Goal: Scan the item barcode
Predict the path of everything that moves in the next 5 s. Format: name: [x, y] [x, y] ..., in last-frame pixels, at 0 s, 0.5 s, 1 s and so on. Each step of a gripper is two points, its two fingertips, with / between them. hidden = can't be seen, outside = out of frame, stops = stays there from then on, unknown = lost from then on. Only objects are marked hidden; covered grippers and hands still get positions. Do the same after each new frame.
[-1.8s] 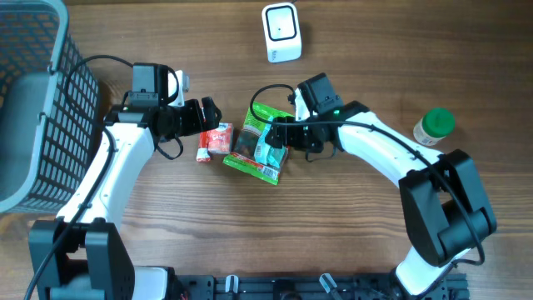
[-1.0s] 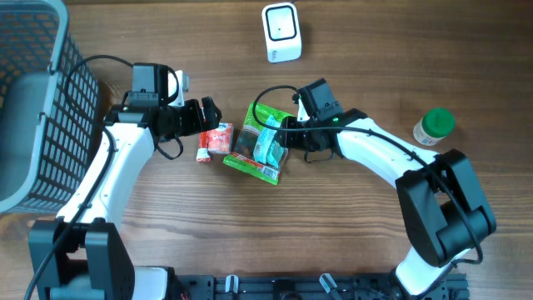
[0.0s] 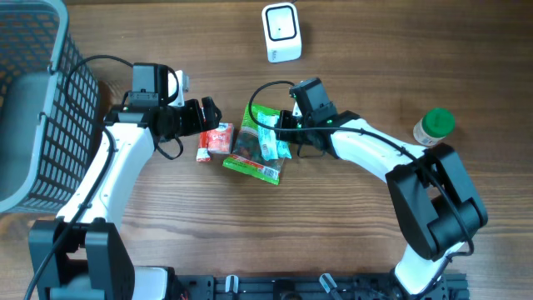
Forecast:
light teal packet: [272, 137] [316, 131] [336, 133] [339, 140] [341, 147] [343, 147] [344, 147] [346, 147] stops
robot's right gripper: [277, 130]/[278, 130] [323, 114]/[324, 115] [332, 137]/[355, 141] [349, 120]/[349, 120] [335, 157]/[335, 157] [335, 164]/[335, 164] [337, 145]/[337, 145] [349, 150]/[350, 150] [349, 116]/[369, 121] [351, 138]/[370, 141] [350, 146]/[364, 148]

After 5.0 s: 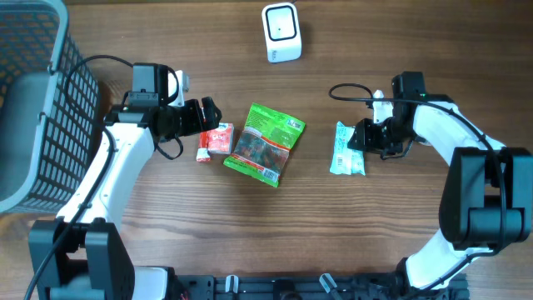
light teal packet: [348, 149] [348, 149] [348, 149] [351, 140] [368, 100] [387, 43] [311, 18] [300, 5] [281, 7] stops
robot's right gripper: [350, 146]/[364, 148] [349, 145]/[363, 148] [348, 144]/[356, 147] [353, 135]/[354, 135] [363, 106]/[364, 106] [397, 34]/[399, 34] [315, 32]/[317, 31] outside outside [273, 1]/outside outside

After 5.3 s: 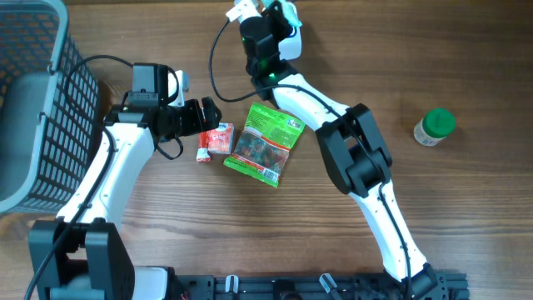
light teal packet: [284, 11] [308, 3] [343, 93] [362, 118] [377, 127] [381, 130] [396, 133] [409, 133] [416, 133] stops
green-lidded jar: [434, 127] [434, 127] hidden hidden [434, 127] [434, 127] hidden hidden hidden [451, 127] [451, 127]
robot's left gripper: [184, 124]/[219, 115] [184, 124]/[219, 115] [184, 124]/[219, 115] [184, 124]/[219, 115] [184, 124]/[219, 115] [184, 124]/[219, 115] [184, 124]/[219, 115] [184, 124]/[219, 115] [184, 124]/[219, 115] [184, 122]/[219, 113] [205, 115]/[207, 114]
robot's right gripper: [277, 4]/[278, 4] outside [341, 94]/[343, 94] [366, 125]/[391, 123] [358, 109]/[385, 108] [348, 122]/[353, 122] [372, 135]/[376, 135] [392, 138]/[395, 138] [318, 119]/[334, 121] [287, 115]/[303, 112] [282, 113]/[294, 105]

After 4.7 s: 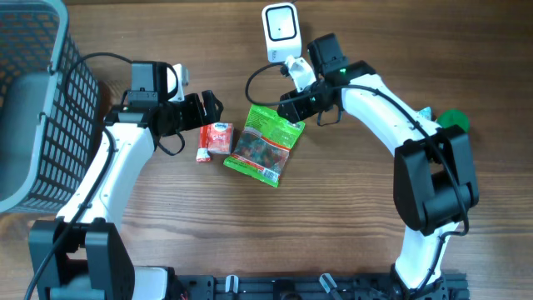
green snack bag: [264, 144] [264, 144] [279, 148] [287, 147] [294, 146] [298, 145] [296, 148] [288, 152] [285, 152] [294, 149] [313, 137]
robot's left gripper: [186, 116]/[220, 107] [217, 121]/[217, 121] [236, 135]/[236, 135] [260, 149]/[260, 149] [261, 154]/[261, 154] [263, 150]/[263, 150] [263, 151]/[263, 151] [261, 150]/[261, 150] [259, 149]/[259, 149] [249, 137]/[249, 137] [177, 89]/[178, 88]
robot's right gripper: [280, 113]/[295, 105] [282, 120]/[294, 113] [314, 140]/[314, 140] [319, 141]/[332, 140] [312, 132]/[327, 128] [302, 135]/[323, 131] [290, 142]/[302, 140] [273, 152]/[281, 151] [272, 154]/[274, 154] [283, 158]/[284, 158] [305, 136]/[306, 135]

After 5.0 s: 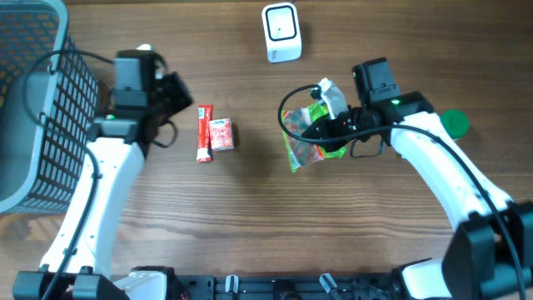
green snack bag: [313, 137] [320, 109] [302, 67] [267, 14] hidden hidden hidden hidden [265, 2] [263, 7] hidden
robot's left gripper: [177, 89]/[178, 88] [123, 106]/[158, 83] stops
robot's right gripper: [305, 136]/[306, 135] [320, 114]/[322, 113] [299, 61]/[301, 59] [275, 1]/outside outside outside outside outside [274, 12]/[275, 10] [271, 16]/[272, 14] [273, 4]/[274, 3]

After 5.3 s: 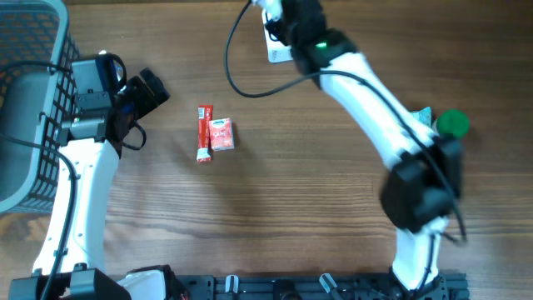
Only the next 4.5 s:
green snack bag: hidden [371, 107] [366, 150] [364, 151] [361, 151] [363, 149] [368, 144] [371, 139] [377, 129] [378, 127]
robot's left gripper: [123, 106]/[158, 83] [123, 106]/[158, 83] [123, 106]/[158, 83] [123, 106]/[158, 83] [123, 106]/[158, 83] [123, 106]/[158, 83] [123, 106]/[158, 83] [123, 106]/[158, 83] [124, 109]/[159, 86] [143, 137]/[176, 115]
robot's right gripper: outside [365, 102]/[367, 101] [356, 149]/[376, 142] [368, 133]/[391, 128] [323, 138]/[325, 138] [364, 170]/[364, 170] [354, 175]/[355, 175] [290, 150]/[307, 151] [245, 139]/[260, 137] [227, 132]/[242, 128]

